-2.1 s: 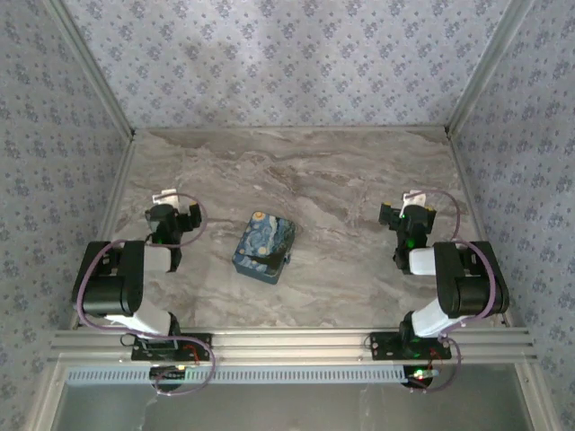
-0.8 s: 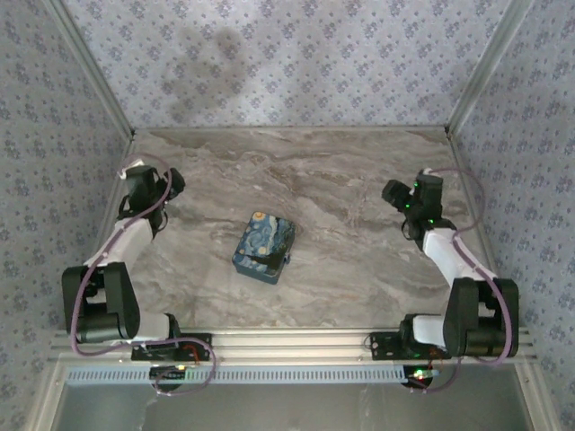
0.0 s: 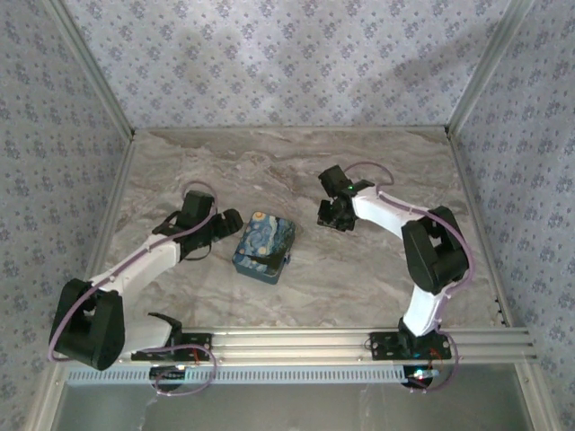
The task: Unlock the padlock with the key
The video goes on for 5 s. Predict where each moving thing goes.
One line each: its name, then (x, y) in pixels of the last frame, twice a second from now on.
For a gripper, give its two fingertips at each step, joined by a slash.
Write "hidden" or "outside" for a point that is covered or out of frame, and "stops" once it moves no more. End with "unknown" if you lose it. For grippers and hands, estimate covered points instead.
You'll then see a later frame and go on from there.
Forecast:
robot's left gripper: (214, 232)/(237, 221) (210, 238)/(233, 225) (209, 241)/(232, 228) (209, 240)/(232, 227) (226, 219)/(249, 208) (272, 193)/(282, 194) (297, 193)/(305, 201) (306, 193)/(309, 197) (304, 198)/(305, 200) stops
robot's right gripper: (325, 222)/(334, 225) (328, 228)/(337, 230) (330, 229)/(332, 230) (333, 228)/(333, 228) (330, 204)/(331, 205) (311, 192)/(312, 192) (306, 188)/(306, 188) stops

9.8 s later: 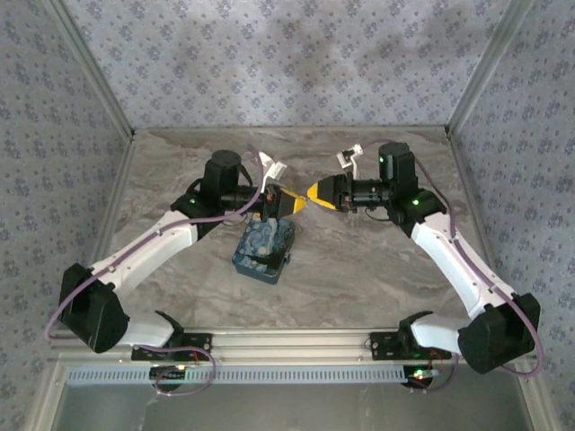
small silver keys on ring: (306, 200) (305, 203) (304, 206) (303, 207) (302, 205) (301, 200) (301, 200) (300, 203) (300, 207) (299, 211) (299, 213)
robot's left gripper: (303, 203)/(303, 203) (304, 206)/(304, 206) (303, 209)/(303, 209) (302, 209)/(303, 211) (301, 206)/(302, 208) (298, 208)/(299, 209) (296, 204)/(296, 204) (294, 208)/(294, 208) (296, 217)/(296, 217) stops
robot's right gripper: (308, 193)/(311, 197) (306, 199)/(310, 202) (303, 204)/(304, 205) (303, 204)/(303, 204) (303, 200)/(304, 200) (304, 195)/(304, 196) (305, 195)/(305, 195) (314, 194)/(317, 196) (307, 203)/(311, 202) (302, 206)/(306, 205) (301, 208)/(305, 206)

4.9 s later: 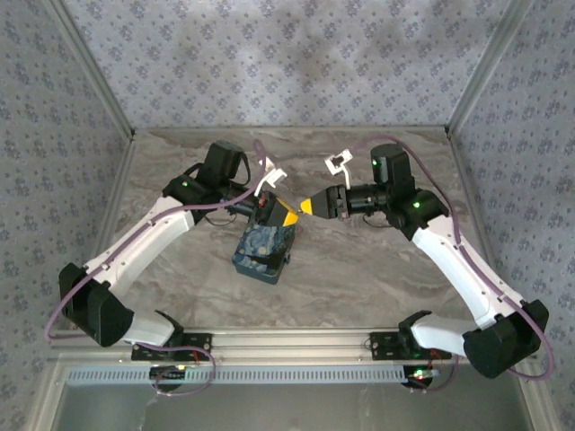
small silver keys on ring: (299, 213) (298, 215) (304, 199) (306, 182) (305, 175) (305, 175) (306, 177) (310, 182) (314, 192) (314, 202) (314, 201)
robot's left gripper: (296, 219)/(296, 219) (297, 221)/(297, 221) (284, 198)/(290, 202) (290, 176)/(295, 178) (298, 174)/(301, 176) (302, 174)/(302, 174) (305, 178)/(305, 178) (307, 181)/(307, 181) (309, 188)/(309, 188) (311, 194)/(311, 194) (311, 194)/(311, 194)
robot's right gripper: (302, 207)/(305, 205) (301, 211)/(302, 211) (308, 201)/(308, 201) (312, 178)/(313, 178) (309, 174)/(309, 174) (307, 173)/(307, 173) (310, 178)/(310, 178) (317, 181)/(321, 180) (320, 188)/(325, 184) (315, 193)/(317, 189) (314, 196)/(316, 193)

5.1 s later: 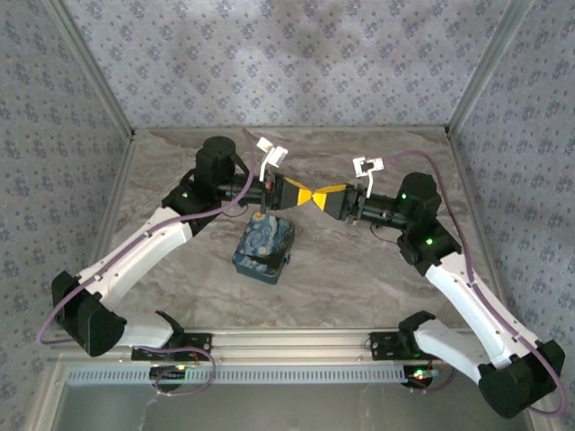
blue Starry Night tin box: (264, 247) (264, 247) (264, 247) (264, 247) (264, 247) (264, 247) (270, 240) (280, 232) (283, 222) stops
small silver keys on ring: (314, 201) (314, 202) (313, 202) (312, 200) (313, 189) hidden hidden hidden hidden hidden hidden
robot's left gripper: (311, 195)/(311, 195) (310, 195)/(310, 195) (310, 195)/(310, 195) (308, 193)/(310, 195) (272, 225)/(285, 229) (246, 273)/(264, 275) (248, 268)/(268, 268) (249, 243)/(270, 241) (254, 220)/(275, 217) (248, 211)/(270, 208) (245, 247)/(271, 249)
robot's right gripper: (314, 196)/(317, 194) (315, 198)/(316, 196) (316, 199)/(316, 199) (316, 199)/(316, 199) (317, 192)/(317, 192) (306, 197)/(307, 197) (294, 197)/(294, 197) (301, 206)/(301, 206) (315, 208)/(315, 208) (325, 213)/(325, 213) (311, 174)/(312, 174)

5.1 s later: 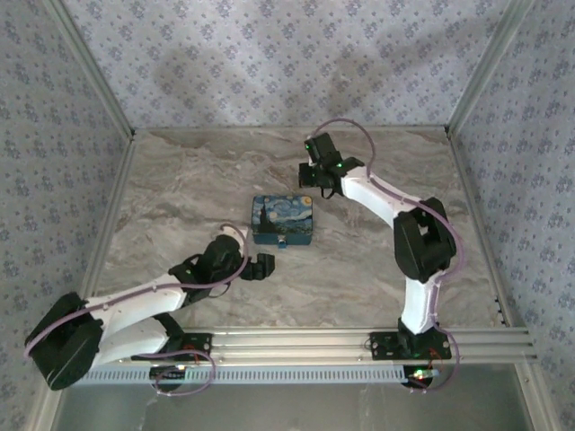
robot's left gripper: (245, 254)/(271, 257) (265, 247)/(290, 251) (285, 238)/(304, 244) (297, 239)/(315, 247) (286, 240)/(307, 246) (278, 238)/(301, 243) (286, 239)/(307, 246) (296, 239)/(311, 244) (293, 237)/(310, 241) (289, 236)/(304, 238) (294, 240)/(305, 242)
robot's right gripper: (308, 174)/(308, 174) (304, 182)/(304, 182) (304, 184)/(304, 184) (302, 183)/(303, 183) stops

